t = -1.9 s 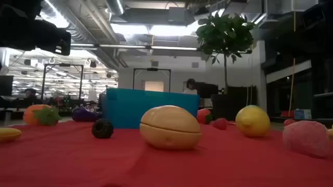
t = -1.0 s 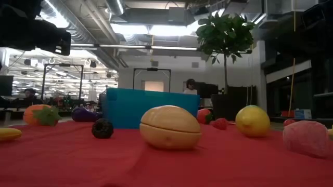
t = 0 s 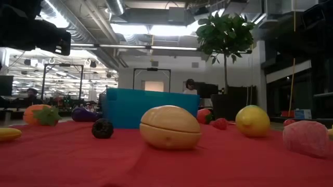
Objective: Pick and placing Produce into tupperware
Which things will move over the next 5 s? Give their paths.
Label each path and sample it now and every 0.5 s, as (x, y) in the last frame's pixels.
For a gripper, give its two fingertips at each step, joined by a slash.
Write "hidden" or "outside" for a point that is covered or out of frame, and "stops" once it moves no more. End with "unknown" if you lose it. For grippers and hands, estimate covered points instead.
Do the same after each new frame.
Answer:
robot's left gripper: (64, 34)/(53, 30) (64, 34)/(53, 30) (64, 34)/(54, 30) (74, 36)/(67, 33) (88, 45)/(84, 42) (103, 40)/(100, 38) (115, 63)/(113, 62) (112, 68)/(110, 67) (113, 67)/(110, 67) (113, 67)/(110, 67) (111, 69)/(108, 69)
robot's right gripper: (281, 44)/(272, 48) (281, 44)/(272, 48) (281, 44)/(272, 48) (279, 37)/(271, 43) (270, 50)/(264, 54) (261, 42)/(257, 46) (259, 44)/(256, 49) (264, 71)/(262, 74) (276, 83)/(277, 90) (280, 86)/(290, 93) (283, 98)/(294, 102)

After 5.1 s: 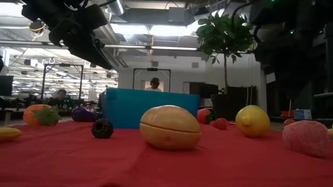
robot's right gripper: (284, 102)/(295, 105) (286, 118)/(298, 117) (289, 129)/(301, 127) (286, 131)/(299, 129) (287, 139)/(300, 135) (289, 139)/(298, 137) (290, 139)/(296, 137) (288, 139)/(296, 137) (284, 139)/(292, 137) (278, 138)/(286, 136) (277, 137)/(284, 135)

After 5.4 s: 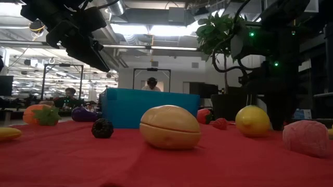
small red strawberry: (282, 125) (267, 103) (255, 69) (252, 59) (251, 54) (250, 50) (239, 47) (215, 51) (189, 59) (173, 68) (167, 73)
robot's left gripper: (108, 72)/(106, 71) (110, 70)/(107, 70) (115, 55)/(113, 53) (100, 47)/(98, 44) (95, 38)/(91, 34) (94, 36)/(90, 32) (94, 36)/(90, 32) (92, 41)/(88, 38) (92, 42)/(88, 39) (91, 44)/(87, 41) (91, 44)/(87, 41)
robot's right gripper: (278, 137)/(282, 135) (262, 111)/(266, 112) (252, 74)/(252, 77) (245, 59)/(244, 62) (260, 49)/(254, 53) (251, 49)/(247, 53) (240, 48)/(237, 52) (210, 50)/(208, 54) (187, 59)/(184, 62) (175, 75)/(172, 77) (167, 79)/(165, 80)

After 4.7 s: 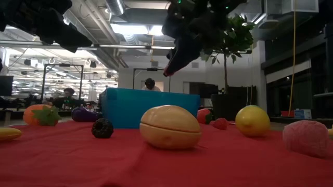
small red strawberry: (168, 72) (166, 73) (163, 83) hidden hidden hidden hidden hidden hidden hidden hidden
robot's left gripper: (91, 44)/(87, 41) (90, 46)/(86, 43) (90, 46)/(86, 43) (90, 46)/(86, 43) (90, 46)/(86, 43) (90, 46)/(86, 43) (91, 43)/(87, 40) (91, 43)/(87, 40) (92, 43)/(88, 39) (93, 43)/(90, 41) (93, 55)/(91, 52)
robot's right gripper: (169, 77)/(167, 79) (167, 80)/(165, 81) (164, 89)/(163, 91) (163, 107)/(162, 107) (165, 107)/(163, 109) (165, 108)/(164, 109) (164, 86)/(164, 89) (173, 75)/(172, 77) (205, 48)/(203, 52) (234, 44)/(230, 48) (240, 57)/(236, 62)

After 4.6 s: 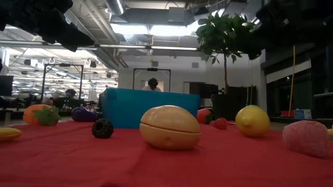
robot's left gripper: (93, 43)/(90, 41) (92, 58)/(91, 55) (91, 64)/(91, 63) (88, 80)/(89, 83) (82, 87)/(84, 85) (83, 96)/(87, 95) (85, 106)/(89, 106) (79, 121)/(81, 123) (81, 122)/(84, 124) (78, 122)/(80, 123) (77, 122)/(80, 124)
robot's right gripper: (237, 47)/(232, 51) (240, 57)/(235, 62) (240, 57)/(235, 62) (240, 58)/(236, 63) stops

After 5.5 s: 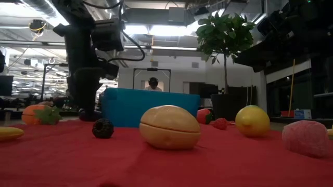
purple eggplant: (91, 115) (92, 115) (94, 115) (93, 115) (93, 115) (93, 115) (93, 115) (95, 108) (99, 90) (105, 66) (109, 50)
robot's left gripper: (86, 116)/(89, 117) (83, 115)/(85, 117) (89, 114)/(88, 116) (96, 113)/(93, 116) (92, 121)/(88, 124) (91, 120)/(88, 123) (90, 120)/(87, 123) (97, 112)/(95, 113) (98, 100)/(95, 101) (111, 67)/(110, 65) (106, 53)/(101, 48)

